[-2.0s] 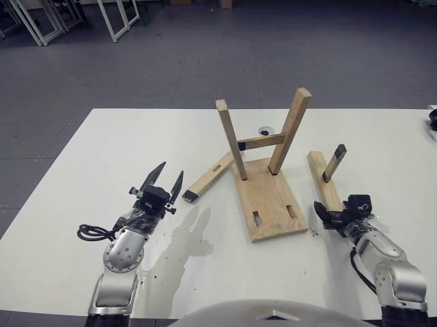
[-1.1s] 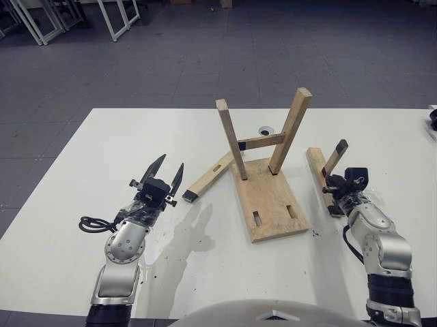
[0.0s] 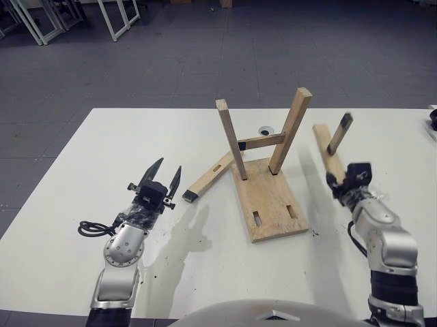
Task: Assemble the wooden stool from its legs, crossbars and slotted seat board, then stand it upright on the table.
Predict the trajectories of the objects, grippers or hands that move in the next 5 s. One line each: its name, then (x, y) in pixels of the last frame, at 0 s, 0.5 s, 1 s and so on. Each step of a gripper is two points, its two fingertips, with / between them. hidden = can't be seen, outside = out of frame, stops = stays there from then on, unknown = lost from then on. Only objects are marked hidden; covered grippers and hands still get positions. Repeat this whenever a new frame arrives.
wooden seat board with two legs: (268, 176) (268, 176) (268, 176) (268, 176) (268, 176) (268, 176) (266, 174) (265, 170) (262, 160) (253, 154) (250, 151)
wooden leg with crossbar: (333, 152) (344, 35) (249, 44) (206, 72) (210, 94) (224, 146) (241, 165) (256, 179) (265, 179) (257, 174) (253, 170)
slotted wooden leg: (213, 174) (213, 174) (213, 174) (213, 174) (213, 174) (213, 174) (213, 174) (211, 173) (208, 172) (205, 170) (203, 169)
left gripper: (163, 157)/(181, 166) (145, 102)/(160, 100) (198, 101)/(207, 97) (214, 106)/(219, 79) (214, 116)/(225, 112) (223, 152)/(233, 166) (237, 168)/(247, 182) (249, 180)/(259, 194) (254, 177)/(265, 194) (246, 170)/(259, 187) (217, 178)/(232, 193)
right gripper: (327, 173)/(346, 172) (336, 75)/(361, 75) (271, 102)/(290, 96) (239, 137)/(253, 124) (249, 155)/(259, 141) (286, 188)/(294, 176) (288, 198)/(296, 186) (289, 207)/(298, 194) stops

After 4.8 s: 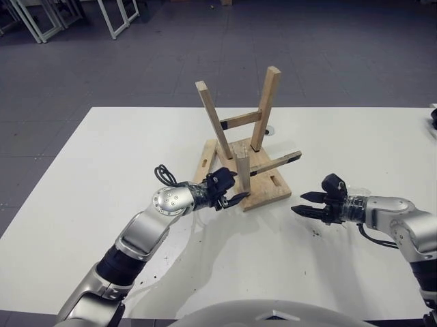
wooden leg with crossbar: (253, 170) (253, 170) (253, 170) (253, 170) (253, 170) (253, 170) (253, 170) (253, 170) (253, 170) (234, 164) (209, 158)
slotted wooden leg: (203, 169) (203, 169) (203, 170) (175, 152) (169, 96) (234, 64) (298, 78) (326, 82) (354, 85) (329, 110) (292, 141)
left gripper: (238, 173)/(250, 193) (187, 187)/(206, 193) (189, 183)/(208, 184) (165, 171)/(181, 172) (158, 132)/(175, 130) (194, 123)/(212, 126) (216, 148)/(232, 158) (199, 154)/(216, 162) (182, 160)/(199, 166) (173, 161)/(191, 167) (165, 162)/(184, 166)
right gripper: (291, 208)/(300, 196) (287, 209)/(296, 198) (287, 209)/(296, 198) (295, 187)/(309, 177) (298, 132)/(313, 126) (279, 91)/(280, 90) (271, 95)/(261, 94) (293, 101)/(292, 100) (315, 108)/(322, 106) (295, 134)/(305, 128) (265, 164)/(276, 154)

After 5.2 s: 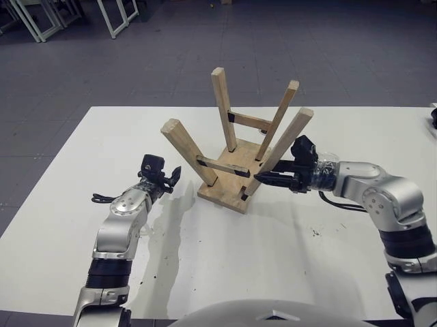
wooden seat board with two legs: (242, 151) (243, 149) (245, 144) (246, 141) (248, 139) (253, 139) (257, 136) (256, 136) (258, 136) (255, 135) (255, 139)
wooden leg with crossbar: (199, 155) (201, 151) (203, 144) (204, 140) (206, 137) (211, 137) (220, 134) (223, 134) (226, 135) (225, 136) (218, 135)
slotted wooden leg: (277, 153) (266, 157) (263, 155) (259, 153) (255, 152) (254, 152) (261, 148) (273, 146) (281, 148) (279, 147) (265, 151)
left gripper: (162, 162)/(181, 166) (147, 120)/(172, 128) (147, 65)/(177, 81) (209, 96)/(230, 116) (226, 122)/(241, 140) (225, 112)/(240, 132) (190, 52)/(216, 76) (169, 58)/(198, 79) (137, 57)/(170, 74) (130, 67)/(162, 81) (159, 105)/(185, 123)
right gripper: (253, 176)/(264, 164) (246, 176)/(256, 164) (244, 173)/(254, 161) (242, 171)/(253, 157) (241, 170)/(254, 155) (243, 171)/(257, 155) (250, 144)/(264, 130) (266, 31)/(286, 23) (244, 97)/(260, 80) (296, 24)/(314, 20) (266, 123)/(282, 102)

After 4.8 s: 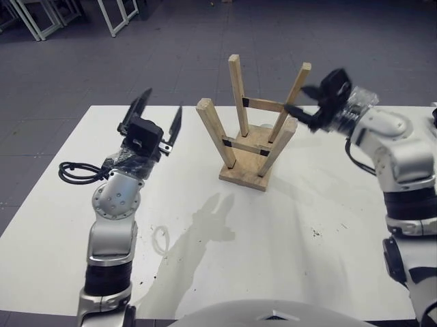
wooden seat board with two legs: (255, 134) (256, 146) (255, 155) stops
wooden leg with crossbar: (225, 136) (208, 133) (194, 132) (190, 135) (192, 134) stops
slotted wooden leg: (279, 146) (244, 158) (215, 169) (200, 175) (198, 174) (195, 174) (194, 174) (194, 174) (196, 172) (198, 170) (194, 173)
left gripper: (152, 88)/(182, 105) (171, 130)/(189, 150) (183, 157)/(195, 180) (187, 155)/(201, 176) (197, 139)/(210, 159) (206, 123)/(220, 141) (187, 122)/(197, 140) (161, 149)/(166, 166) (182, 164)/(189, 178) (189, 160)/(198, 171) (184, 164)/(195, 174)
right gripper: (283, 106)/(300, 89) (240, 148)/(254, 123) (196, 159)/(209, 136) (185, 134)/(202, 120) (228, 123)/(245, 110) (271, 111)/(289, 100) (312, 108)/(326, 95) (322, 135)/(329, 115) (292, 173)/(300, 148) (277, 178)/(288, 158) (274, 174)/(283, 161)

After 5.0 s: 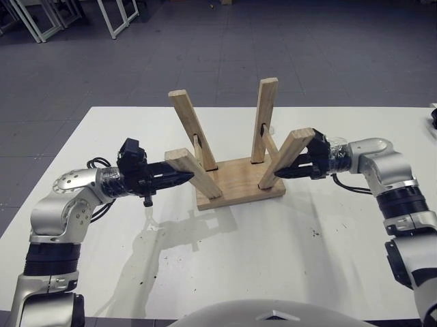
wooden seat board with two legs: (254, 159) (264, 168) (268, 176) (270, 183) (271, 190) (274, 187) (270, 181) (270, 182) (271, 180) (268, 177) (250, 147)
wooden leg with crossbar: (194, 133) (195, 144) (200, 162) (205, 180) (211, 199) (214, 200) (216, 183) (222, 177) (223, 175) (221, 172) (206, 146)
slotted wooden leg: (194, 173) (192, 176) (196, 177) (201, 178) (207, 179) (210, 177) (212, 159) (218, 151) (218, 149) (217, 146) (205, 161)
left gripper: (184, 164)/(195, 174) (180, 165)/(191, 175) (183, 185)/(193, 197) (187, 210)/(196, 223) (192, 234)/(199, 250) (214, 230)/(221, 248) (195, 204)/(203, 219) (201, 206)/(208, 224) (199, 198)/(204, 213) (207, 195)/(217, 218) (192, 154)/(201, 151)
right gripper: (274, 174)/(283, 161) (285, 169)/(293, 157) (296, 178)/(303, 166) (306, 190)/(313, 177) (317, 201)/(322, 188) (304, 208)/(315, 190) (298, 207)/(309, 184) (294, 211)/(305, 190) (295, 208)/(305, 188) (292, 206)/(301, 189) (289, 145)/(298, 149)

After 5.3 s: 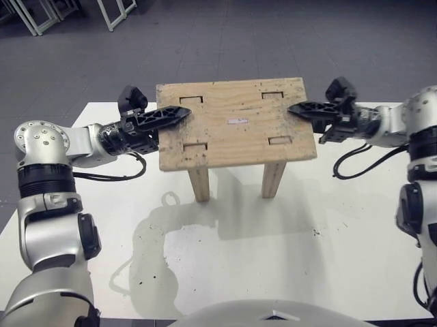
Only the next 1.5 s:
wooden seat board with two legs: (240, 129) (244, 120) stops
slotted wooden leg: (198, 170) (201, 158) (201, 157) (203, 160)
left gripper: (183, 130)/(191, 111) (182, 121)/(175, 91) (135, 117)/(138, 106) (124, 114)/(158, 116)
right gripper: (287, 109)/(296, 124) (279, 80)/(285, 111) (306, 98)/(311, 107) (300, 131)/(328, 125)

